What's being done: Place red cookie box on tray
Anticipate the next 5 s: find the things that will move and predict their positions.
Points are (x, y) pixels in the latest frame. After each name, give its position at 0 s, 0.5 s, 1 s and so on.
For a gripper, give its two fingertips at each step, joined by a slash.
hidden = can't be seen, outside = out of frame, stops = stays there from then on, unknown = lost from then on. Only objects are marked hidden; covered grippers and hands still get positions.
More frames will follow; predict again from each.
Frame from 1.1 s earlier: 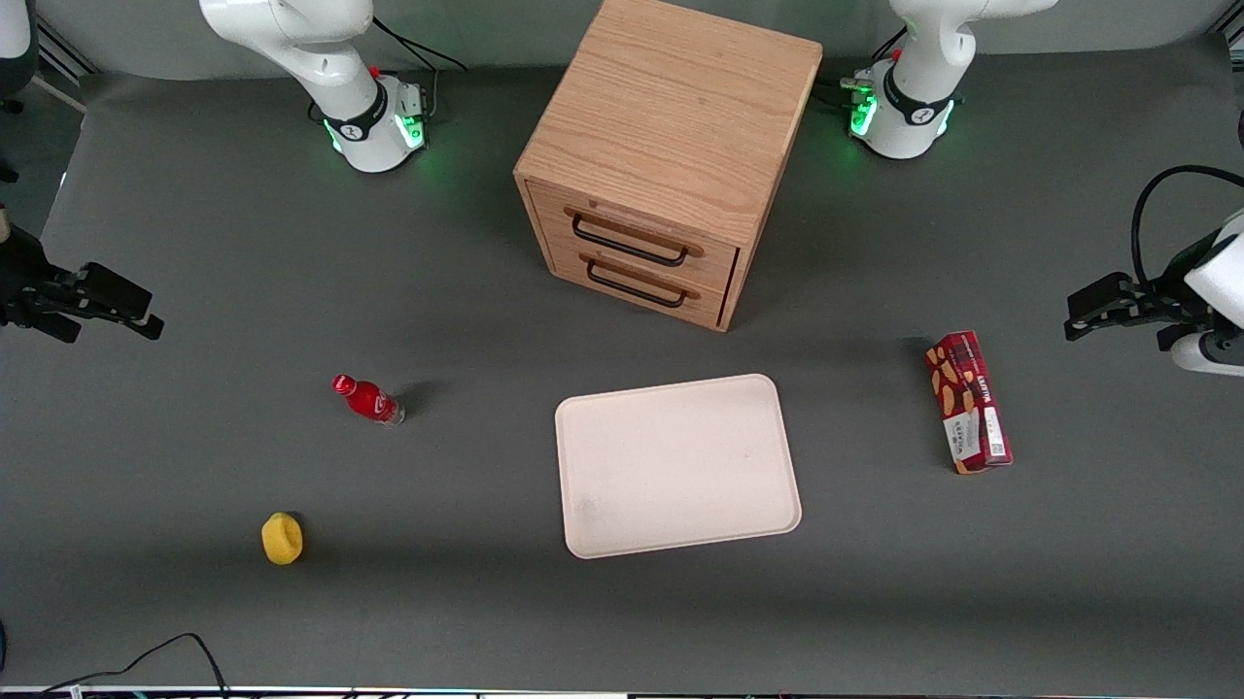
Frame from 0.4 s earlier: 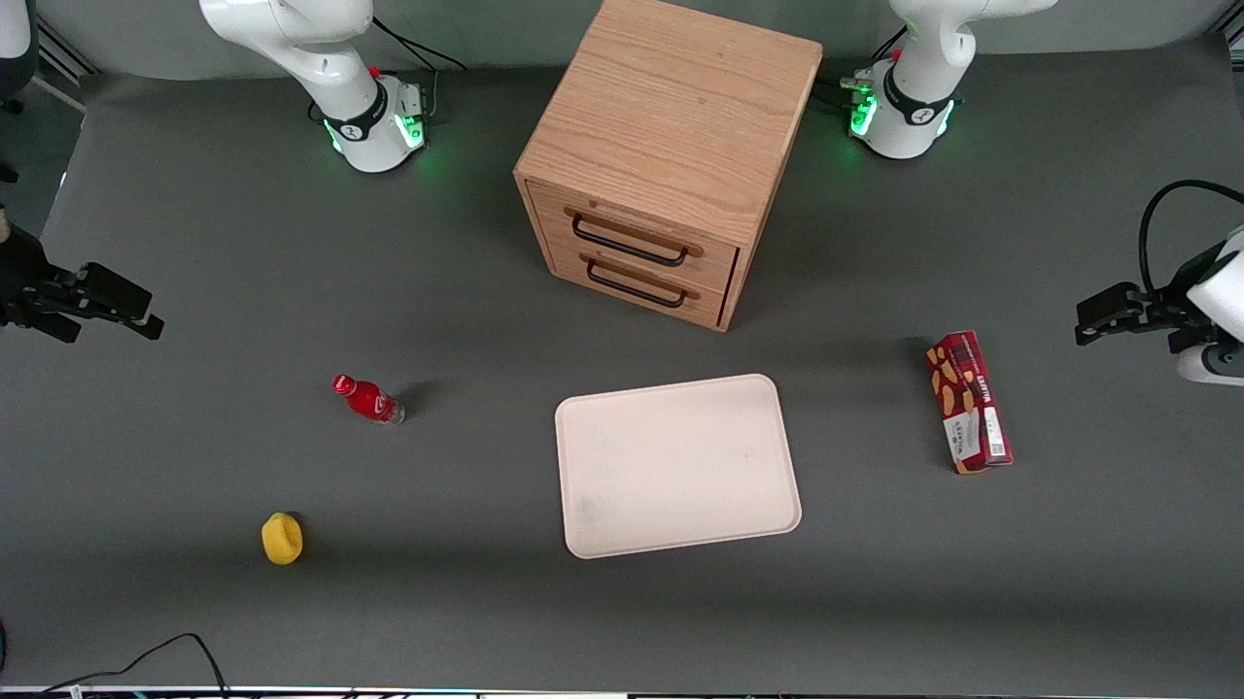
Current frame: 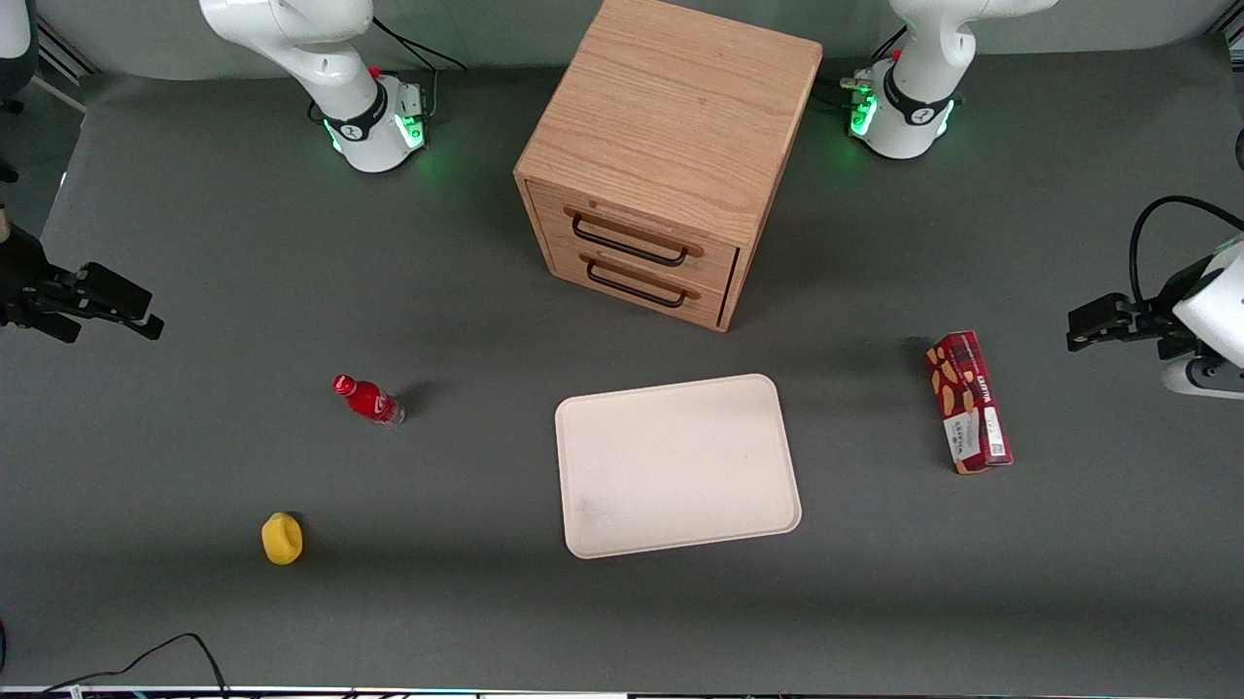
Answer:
red cookie box: (968, 402) (968, 402) (968, 402) (968, 402) (967, 402) (955, 405) (899, 412) (785, 421) (758, 430) stops
gripper: (1073, 344)/(1157, 351) (1049, 354)/(1127, 361) (985, 380)/(1049, 383) (968, 403)/(1028, 406) (951, 423)/(1001, 425) (973, 418)/(983, 418) (902, 432)/(908, 431) (773, 448)/(779, 447) (760, 452)/(772, 450) (800, 459)/(856, 447) (993, 410)/(1069, 404)

